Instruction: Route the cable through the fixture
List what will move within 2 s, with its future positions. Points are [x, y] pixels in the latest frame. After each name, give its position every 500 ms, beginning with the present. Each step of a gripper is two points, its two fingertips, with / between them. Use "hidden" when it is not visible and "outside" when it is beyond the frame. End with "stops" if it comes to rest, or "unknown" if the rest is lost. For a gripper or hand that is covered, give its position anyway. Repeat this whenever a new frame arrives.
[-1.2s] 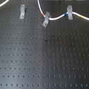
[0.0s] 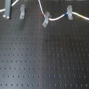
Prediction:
white cable: [43, 14] [44, 16] [45, 17] [44, 17] [44, 18]
robot gripper: [8, 18]/[4, 17] [15, 13]/[13, 11] [16, 8]/[16, 7] [15, 9]/[15, 8] [17, 11]/[16, 10]

